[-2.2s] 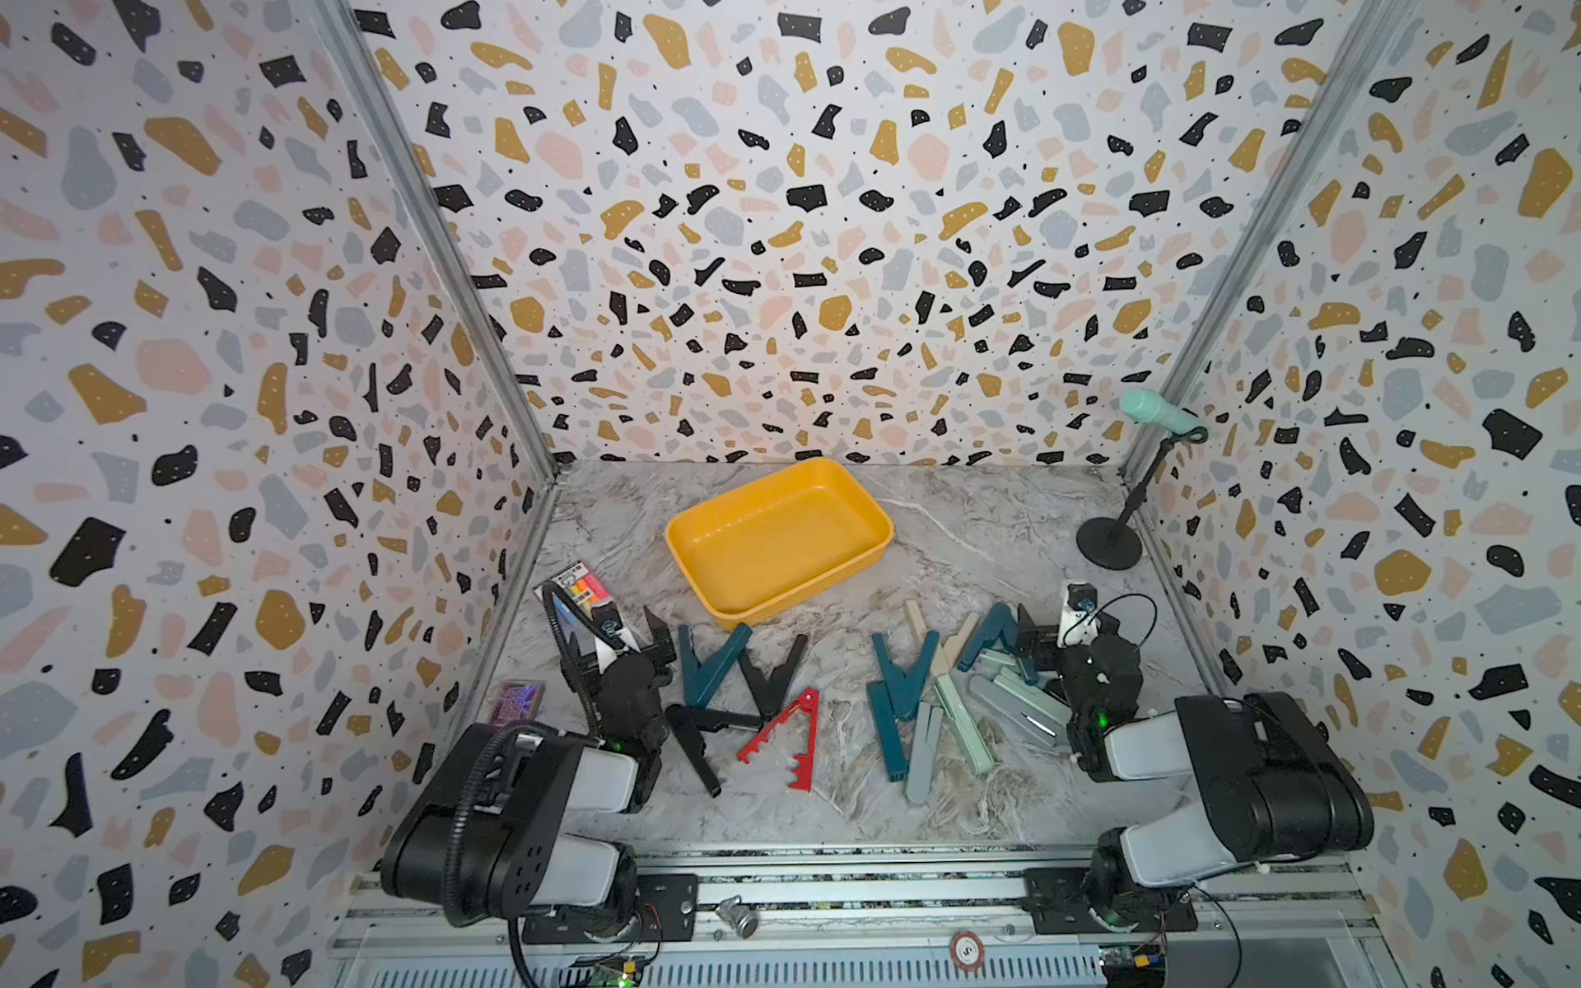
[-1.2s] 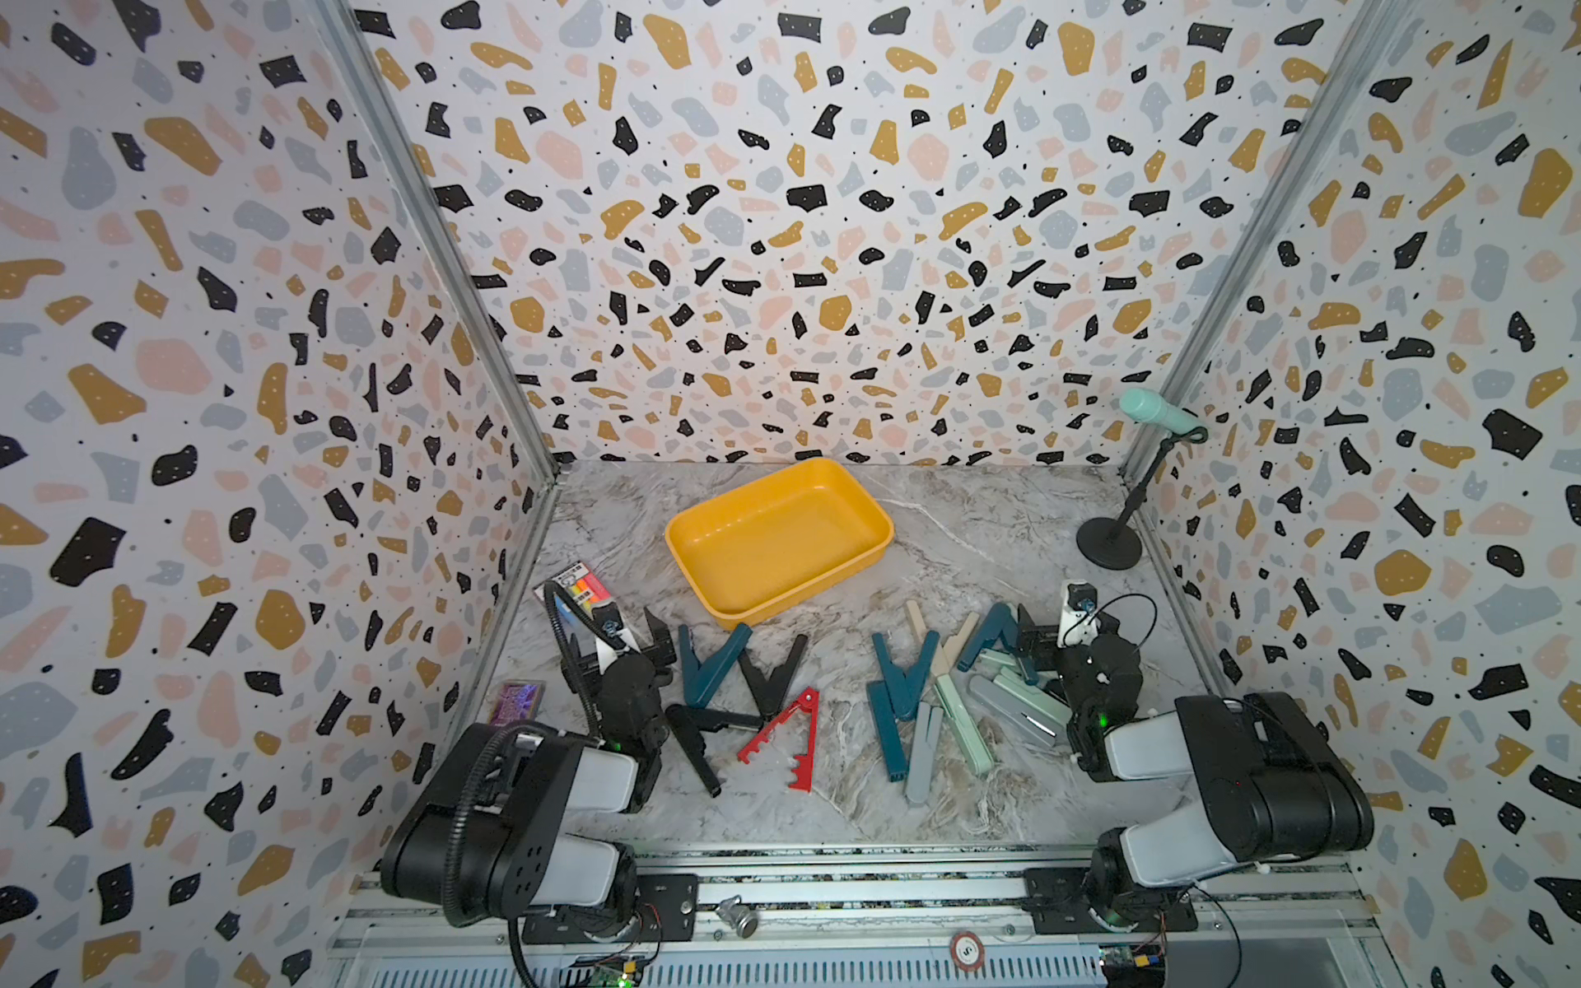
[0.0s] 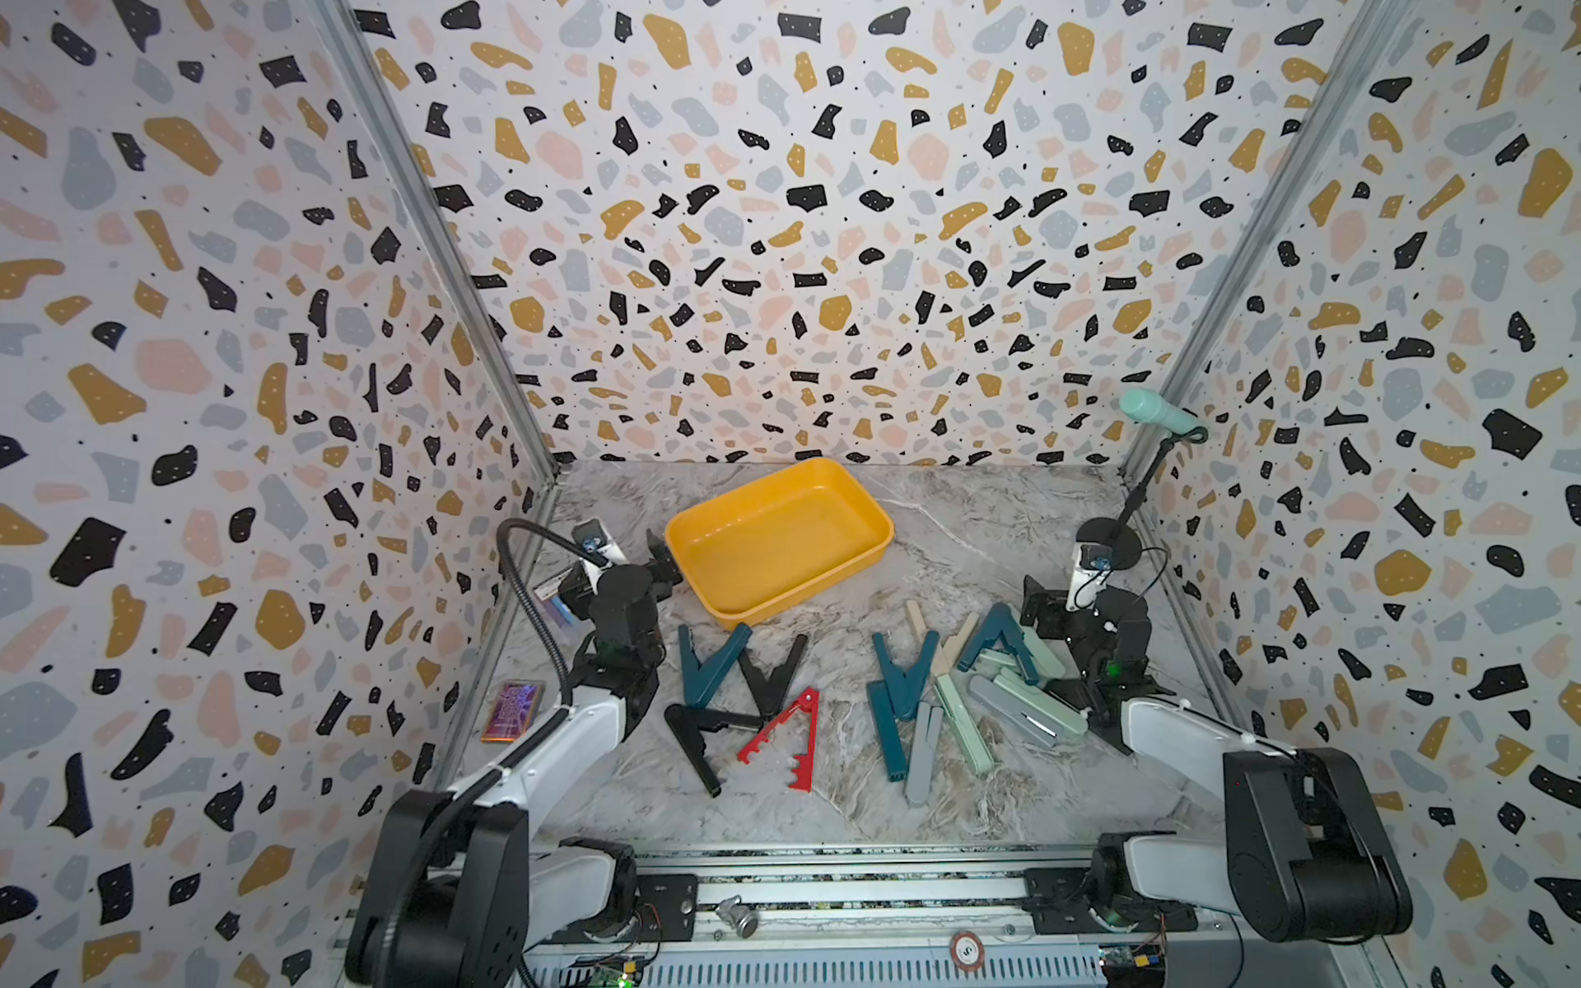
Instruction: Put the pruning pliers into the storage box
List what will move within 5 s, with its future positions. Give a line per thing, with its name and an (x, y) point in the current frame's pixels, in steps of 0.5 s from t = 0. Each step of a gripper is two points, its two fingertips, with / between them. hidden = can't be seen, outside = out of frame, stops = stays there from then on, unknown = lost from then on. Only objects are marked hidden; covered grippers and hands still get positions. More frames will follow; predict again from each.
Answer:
yellow storage box: (778, 536) (778, 536) (783, 536) (827, 529) (845, 541) (863, 553) stops
teal pruning pliers: (996, 640) (996, 640) (996, 640) (996, 640) (996, 640) (996, 640) (997, 641) (1002, 645) (1006, 637) (984, 574) (965, 538)
robot's left gripper: (583, 563)/(648, 536) (649, 569)/(698, 553) (690, 573)/(718, 565) (738, 557)/(756, 554) (764, 558)/(781, 557) (759, 567)/(776, 568) (759, 567)/(784, 570) (748, 558)/(791, 561) (736, 558)/(781, 557) (731, 557)/(776, 554) (720, 560)/(767, 555)
robot's right gripper: (1029, 579)/(1088, 583) (1033, 600)/(1093, 607) (1049, 601)/(1111, 612) (1050, 611)/(1106, 626) (1016, 622)/(1065, 642) (988, 635)/(1043, 655) (977, 628)/(1030, 644) (986, 637)/(1014, 644) (997, 641)/(1013, 647) (998, 583)/(1014, 589) (930, 526)/(946, 526)

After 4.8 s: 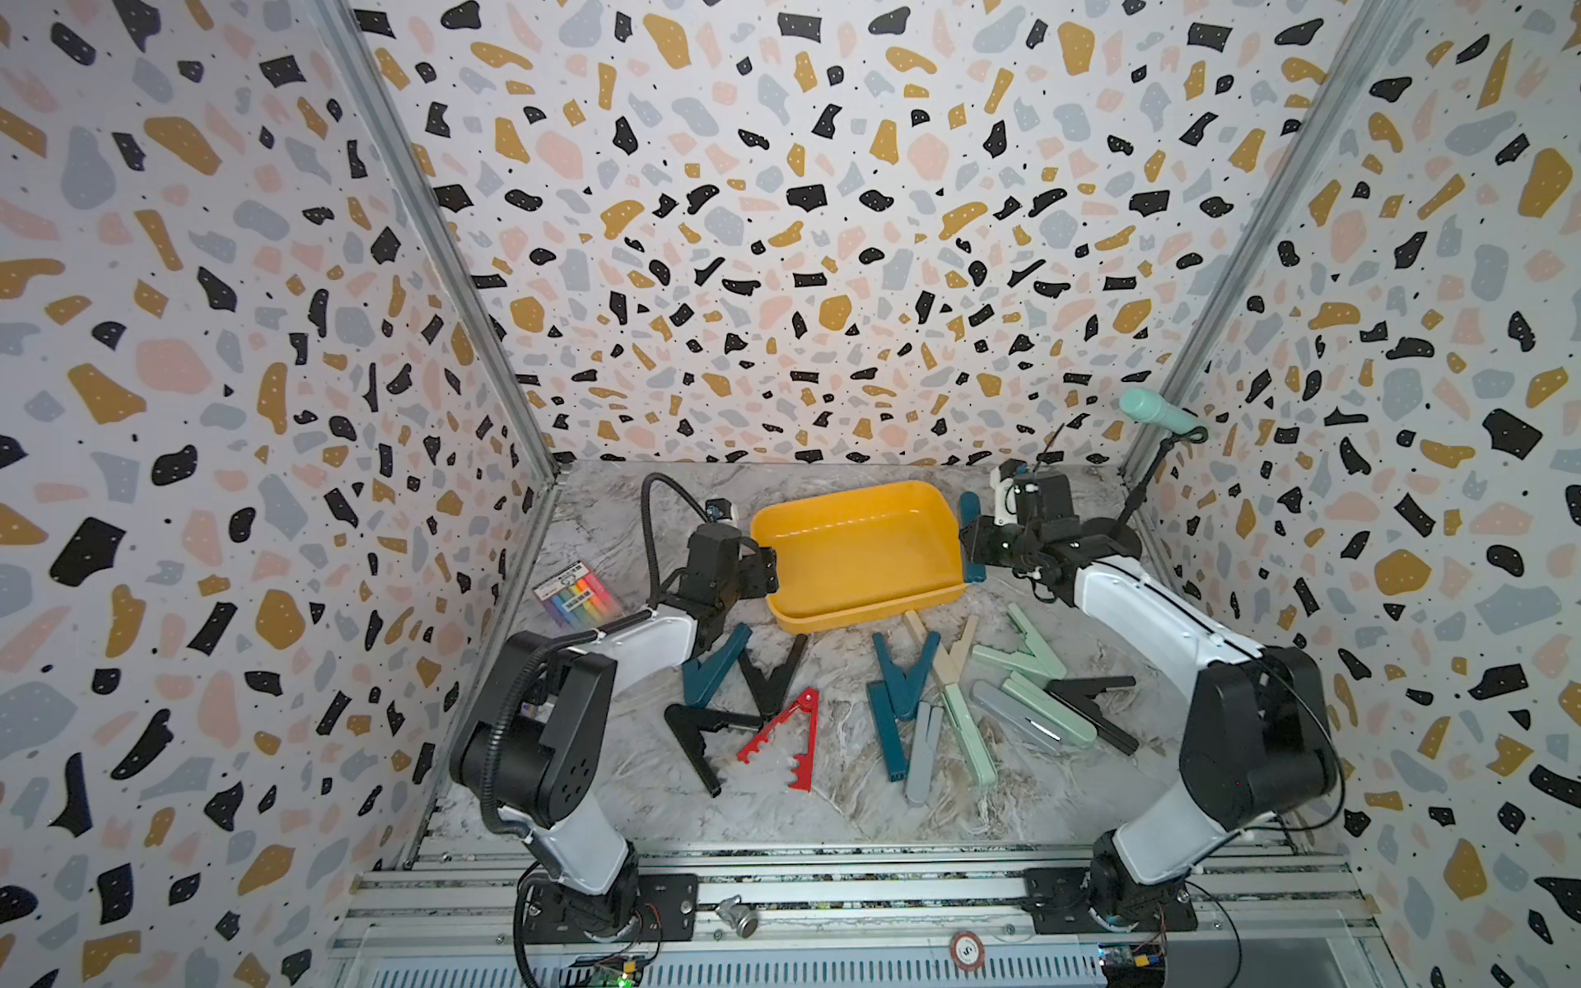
teal pruning pliers: (971, 536) (956, 541) (942, 546) (936, 549) stops
robot's right gripper: (960, 534)/(976, 536) (911, 540)/(926, 537) (926, 541)/(944, 538) (925, 551)/(946, 547) (925, 544)/(940, 541) (926, 538)/(944, 535) (920, 545)/(944, 540) (915, 541)/(928, 539) (910, 537)/(930, 535) stops

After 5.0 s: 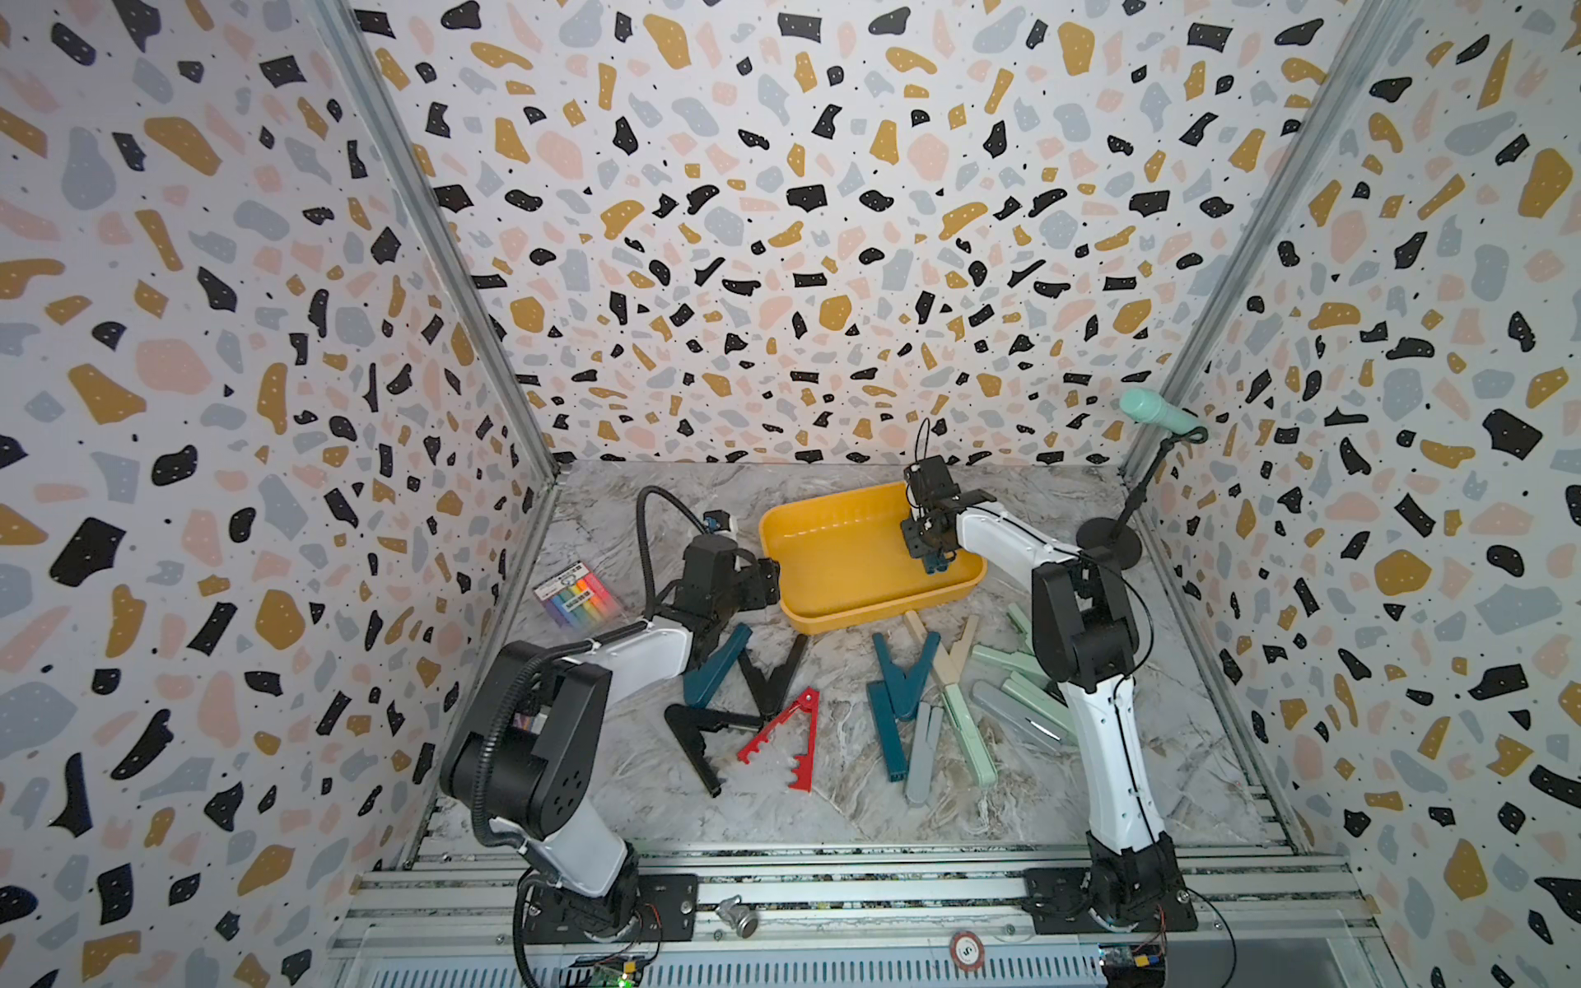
teal pruning pliers: (887, 729) (887, 729) (887, 729) (887, 729) (887, 729) (887, 729) (887, 729) (899, 650) (914, 551) (905, 539) (908, 539)
robot's left gripper: (730, 573)/(776, 568) (729, 575)/(775, 570) (708, 575)/(766, 567) (675, 575)/(736, 560) (670, 577)/(731, 562) (669, 582)/(730, 566) stops
robot's right gripper: (916, 539)/(939, 533) (922, 540)/(952, 532) (930, 529)/(970, 523) (859, 661)/(898, 651) (865, 736)/(903, 725) (866, 747)/(902, 739) (872, 743)/(891, 738) (866, 706)/(882, 702) (897, 566)/(913, 563) (898, 549)/(913, 546) (905, 548)/(919, 544)

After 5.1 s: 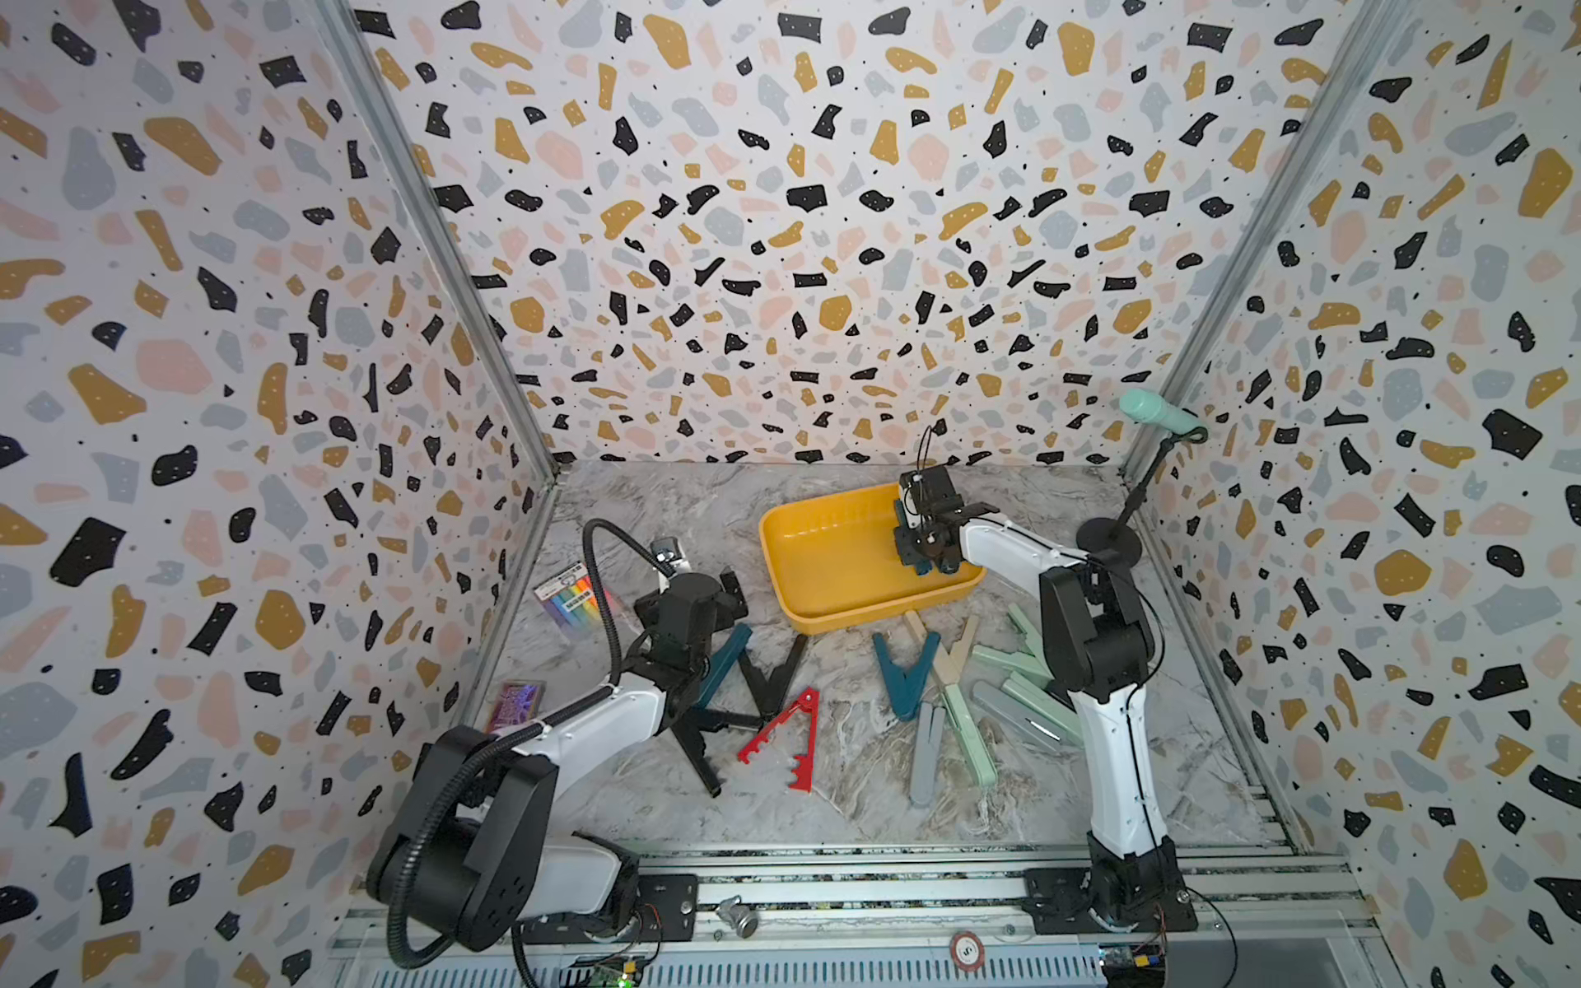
robot's right gripper: (905, 545)/(920, 542) (909, 544)/(923, 540) (908, 544)/(922, 540) (908, 549)/(925, 544) (910, 549)/(924, 545) (909, 549)/(922, 545) (901, 543)/(928, 537) (903, 522)/(934, 516) (920, 513)/(933, 511) (925, 530)/(929, 529) (924, 543)/(933, 541)

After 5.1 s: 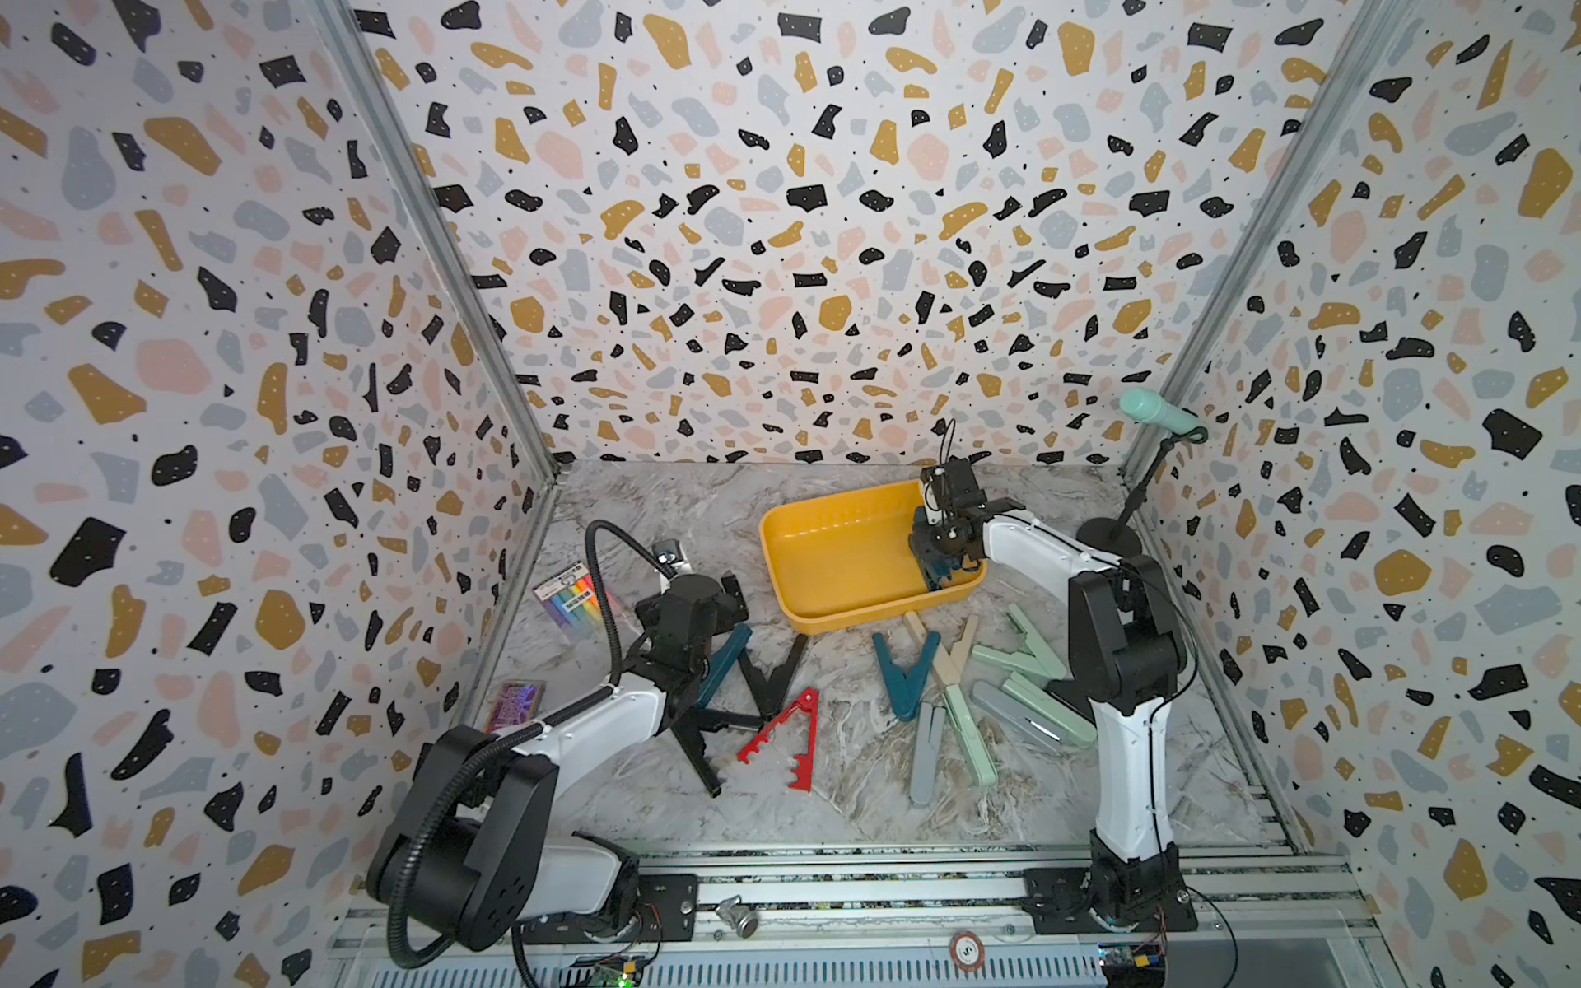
light green pruning pliers: (968, 731) (968, 731) (968, 731) (968, 731) (968, 731) (968, 731) (968, 731) (966, 703) (964, 669) (961, 634) (930, 582)
robot's right gripper: (924, 543)/(935, 541) (932, 560)/(933, 559) (927, 571)/(928, 571) (928, 560)/(933, 559) (928, 546)/(939, 544) (950, 528)/(987, 523) (949, 675)/(986, 670) (951, 742)/(989, 738) (962, 753)/(979, 752) (952, 688)/(968, 685) (914, 547)/(929, 545)

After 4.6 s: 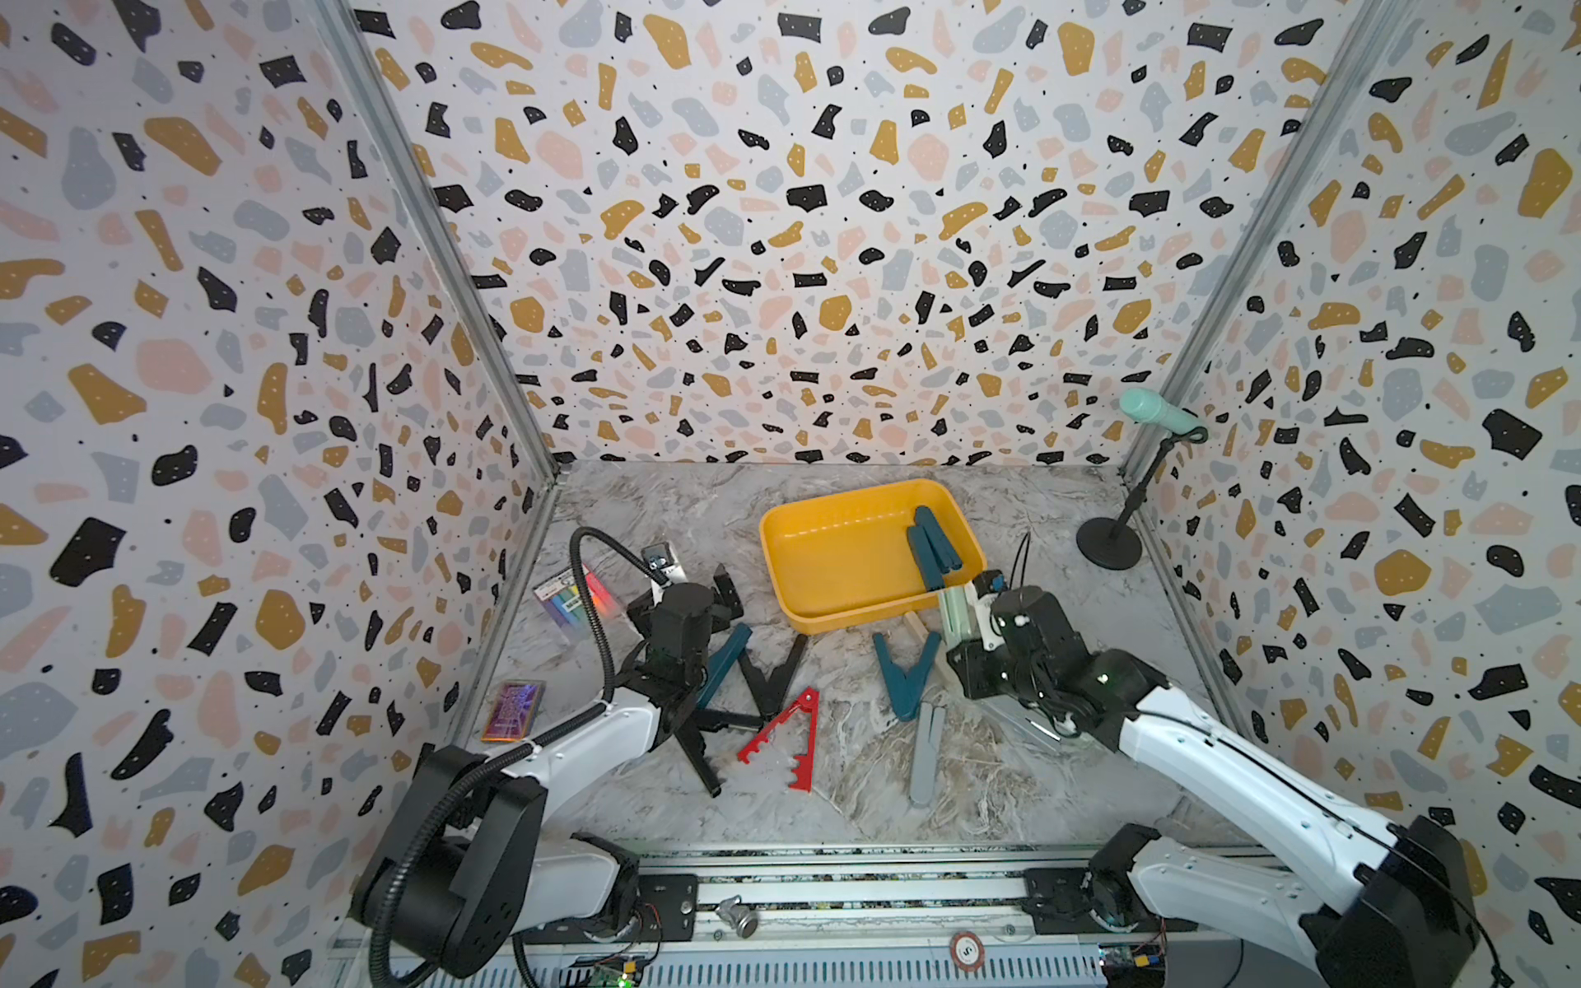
light green pruning pliers: (961, 627) (923, 571) (893, 530) (900, 546) stops
robot's right gripper: (950, 655)/(967, 653) (904, 536)/(918, 534) (888, 555)/(901, 552) (893, 562)/(907, 559) (898, 561)/(911, 558) (896, 562)/(912, 559) (894, 562)/(914, 557) (892, 557)/(916, 552) (886, 528)/(903, 524) (861, 555)/(882, 551) (875, 563)/(897, 559)

